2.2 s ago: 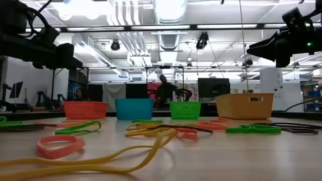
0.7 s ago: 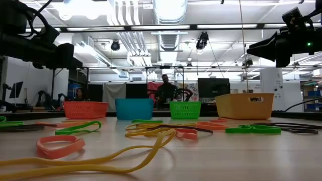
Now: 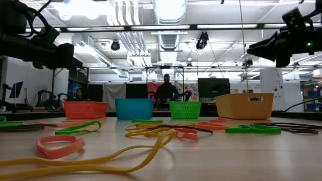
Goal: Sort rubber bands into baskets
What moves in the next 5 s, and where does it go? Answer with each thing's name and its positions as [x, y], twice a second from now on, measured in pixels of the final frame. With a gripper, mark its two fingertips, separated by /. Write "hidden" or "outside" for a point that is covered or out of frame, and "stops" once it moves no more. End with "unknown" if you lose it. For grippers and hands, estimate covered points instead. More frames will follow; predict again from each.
robot's left gripper: [77, 65]/[82, 65] [77, 65]/[82, 65] [77, 64]/[82, 65] [88, 20]/[85, 10] [100, 14]/[99, 7] [86, 52]/[89, 49] [108, 55]/[110, 57] [146, 85]/[144, 86] [146, 115]/[143, 118] [145, 121]/[144, 123] [144, 118]/[144, 118]
robot's right gripper: [246, 57]/[248, 52] [246, 57]/[248, 52] [246, 57]/[248, 52] [245, 40]/[245, 45] [236, 31]/[236, 39] [237, 62]/[240, 65] [238, 65]/[240, 68] [234, 62]/[236, 64] stops

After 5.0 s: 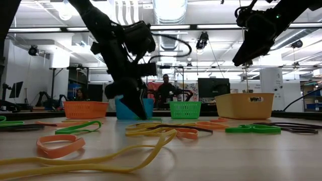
green rubber band: [147, 119] [149, 70] [132, 50] [115, 67] [98, 83] [80, 99] hidden hidden hidden hidden hidden
robot's left gripper: [145, 116]/[145, 116] [151, 60]/[151, 60] [130, 51]/[130, 51] [118, 68]/[118, 68] [95, 82]/[95, 82] [80, 98]/[80, 98] [82, 96]/[85, 96] [106, 77]/[107, 78] [118, 48]/[118, 47] [124, 42]/[123, 42] [124, 42]/[123, 42]
robot's right gripper: [234, 62]/[236, 65] [219, 58]/[219, 60] [221, 63]/[220, 66] [221, 63]/[220, 66] [221, 64]/[220, 67] [221, 63]/[220, 67] [221, 63]/[220, 67] [220, 63]/[220, 67] [219, 61]/[219, 65] [219, 65]/[220, 69] [223, 92]/[221, 92]

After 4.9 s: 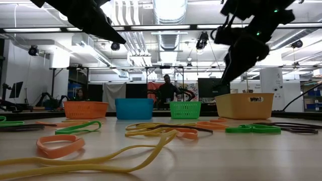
orange rubber band: [219, 120] [219, 120] [219, 120] [215, 113] [205, 101] [194, 98] [183, 94] [183, 99] hidden hidden hidden
robot's left gripper: [124, 42]/[123, 42] [124, 42]/[123, 42] [124, 42]/[124, 42] [124, 43]/[124, 42] [131, 40]/[131, 40] [141, 29]/[141, 28] [136, 36]/[137, 35] [135, 40]/[135, 39] [130, 48]/[130, 46] [115, 61]/[113, 59] [72, 87]/[71, 85]
robot's right gripper: [223, 86]/[221, 86] [224, 113]/[222, 110] [223, 126]/[221, 123] [221, 122]/[221, 122] [198, 65]/[198, 65] [178, 61]/[178, 61] [179, 87]/[179, 87] [179, 91]/[180, 91] [181, 80]/[184, 81] [193, 45]/[194, 47] [197, 44]/[198, 45]

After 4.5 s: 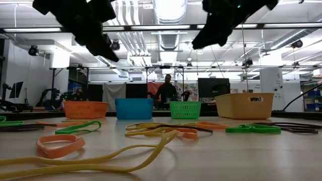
orange rubber band: [61, 124] [61, 124] [61, 124] [61, 124] [61, 124] [68, 117] [80, 104] [100, 74] [122, 39] [136, 18] [137, 17]
robot's left gripper: [115, 61]/[113, 59] [72, 87]/[71, 85] [69, 86]/[66, 82] [68, 107]/[65, 104] [68, 119]/[65, 117] [69, 129]/[66, 131] [83, 111]/[83, 111] [125, 24]/[125, 24] [134, 10]/[134, 10] [141, 9]/[141, 9] [143, 7]/[143, 7]
robot's right gripper: [193, 45]/[194, 47] [197, 44]/[198, 45] [198, 46]/[199, 47] [201, 54]/[202, 55] [199, 52]/[201, 53] [199, 52]/[201, 53] [199, 51]/[199, 53] [164, 34]/[164, 37] [145, 7]/[146, 13] outside/[142, 3] [142, 3]/[142, 5]

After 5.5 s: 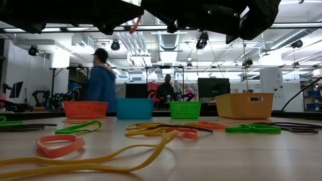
orange rubber band: [137, 18] [159, 43] [225, 70] [240, 87] [239, 92] hidden hidden hidden hidden hidden hidden
yellow rubber band: [76, 121] [76, 121] [76, 121] [76, 121] [76, 121] [76, 121] [76, 121] [76, 121] [77, 121] [80, 116] [106, 58]
robot's left gripper: [143, 13]/[143, 12] [139, 37]/[142, 33] [136, 43]/[141, 40] [138, 43]/[142, 41] [138, 46]/[142, 44] [133, 58]/[134, 55] [88, 80]/[83, 81] [88, 108]/[81, 111] [81, 122]/[76, 124] [86, 115]/[86, 115] [109, 49]/[109, 49]
robot's right gripper: [142, 4]/[142, 4] [159, 40]/[159, 40] [224, 66]/[224, 66] [238, 86]/[238, 86] [235, 89]/[239, 87] [221, 85]/[226, 84] [209, 74]/[214, 75] [206, 72]/[210, 73] [203, 70]/[208, 71] stops

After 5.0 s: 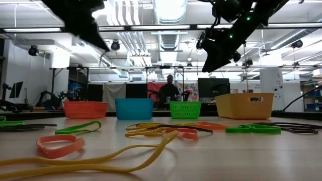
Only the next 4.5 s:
yellow rubber band: [106, 58] [117, 66] [128, 74] [134, 84] [136, 92] [136, 94] hidden hidden hidden hidden
robot's left gripper: [109, 49]/[109, 49] [115, 36]/[115, 36] [131, 67]/[131, 67] [133, 78]/[133, 78] [134, 90]/[134, 90] [132, 92]/[132, 92] [140, 99]/[140, 99] [140, 97]/[143, 97] [140, 66]/[142, 65] [132, 42]/[134, 40]
robot's right gripper: [204, 71]/[208, 71] [201, 68]/[205, 67] [207, 73]/[211, 72] [207, 73]/[211, 72] [207, 73]/[211, 72] [219, 75]/[224, 74] [230, 76]/[234, 76] [237, 87]/[242, 87] [239, 99]/[243, 99] [241, 112]/[244, 110]

